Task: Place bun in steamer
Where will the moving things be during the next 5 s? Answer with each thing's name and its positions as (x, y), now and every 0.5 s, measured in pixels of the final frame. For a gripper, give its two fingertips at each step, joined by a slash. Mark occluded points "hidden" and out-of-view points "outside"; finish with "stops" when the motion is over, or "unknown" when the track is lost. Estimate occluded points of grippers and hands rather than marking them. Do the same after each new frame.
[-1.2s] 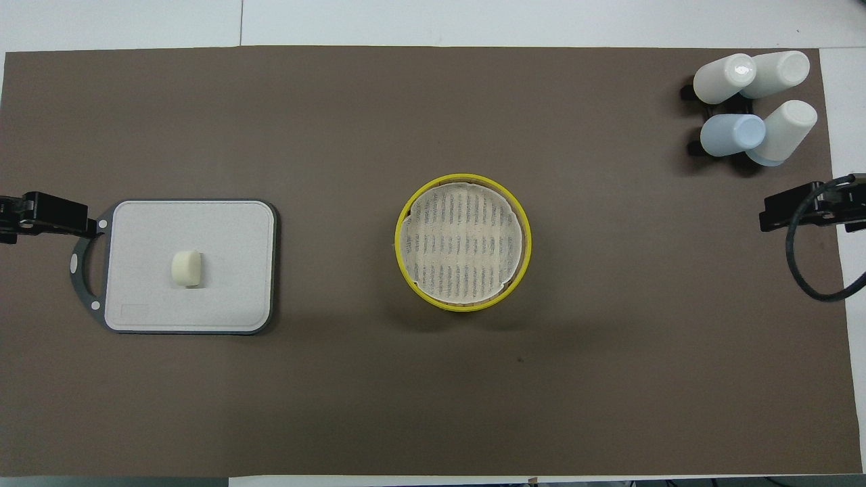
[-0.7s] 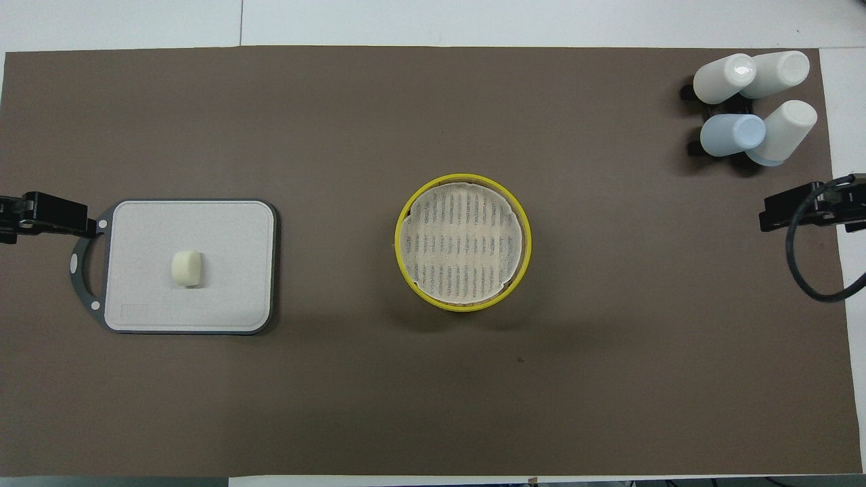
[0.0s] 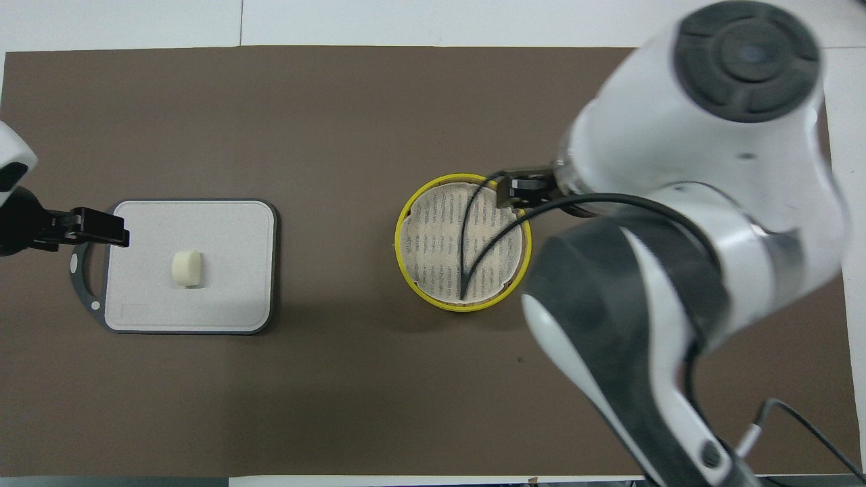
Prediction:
small white bun: (188, 268) (188, 268) (188, 268) (183, 266) (147, 252) (78, 229) (80, 229) (97, 225) (130, 219) hidden hidden
yellow-rimmed steamer lid: (463, 242) (463, 242) (463, 242) (463, 242) (463, 242) (462, 242) (461, 242) (461, 242) hidden (840, 207) (832, 189)
robot's left gripper: (121, 237)/(55, 242) (194, 271)/(144, 273) (211, 269)/(167, 270) (195, 268)/(181, 269) (124, 240)/(106, 240) (95, 235)/(76, 235) (97, 235)/(78, 235) (99, 235)/(79, 235) (250, 210)/(231, 214) (450, 240)/(434, 245) (464, 241)/(437, 251)
robot's right gripper: (588, 202)/(517, 203) (432, 200)/(376, 196) (405, 251)/(352, 253) (414, 266)/(362, 270) (414, 262)/(362, 267) (420, 262)/(368, 266) (412, 260)/(386, 265) (441, 236)/(436, 238) (676, 223)/(670, 225) (794, 236)/(789, 238) (786, 210)/(780, 212)

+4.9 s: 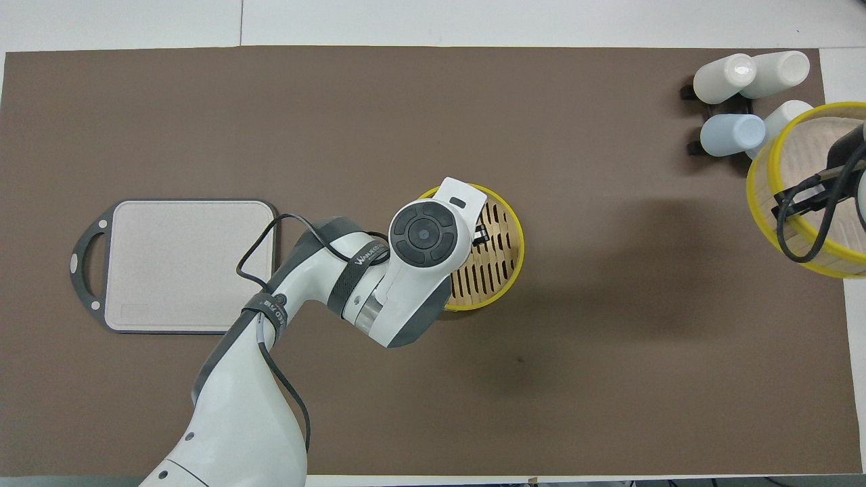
yellow-rimmed steamer lid: (835, 189) (819, 184) (649, 205) (488, 233) (464, 237) stops
robot's left gripper: (461, 242)/(441, 250) (465, 232)/(418, 250) (290, 210)/(228, 229) (92, 228)/(22, 237) (87, 233)/(15, 240) (97, 223)/(27, 230) (97, 224)/(26, 229) (90, 225)/(17, 228) stops
robot's right gripper: (786, 212)/(780, 214) (759, 202)/(753, 204) (491, 211)/(485, 212) (396, 245)/(391, 246) (401, 245)/(396, 246) (400, 248)/(395, 248) (411, 250)/(387, 252) (499, 213)/(436, 213) (790, 224)/(712, 219) (839, 214)/(759, 210) (862, 222)/(780, 216)

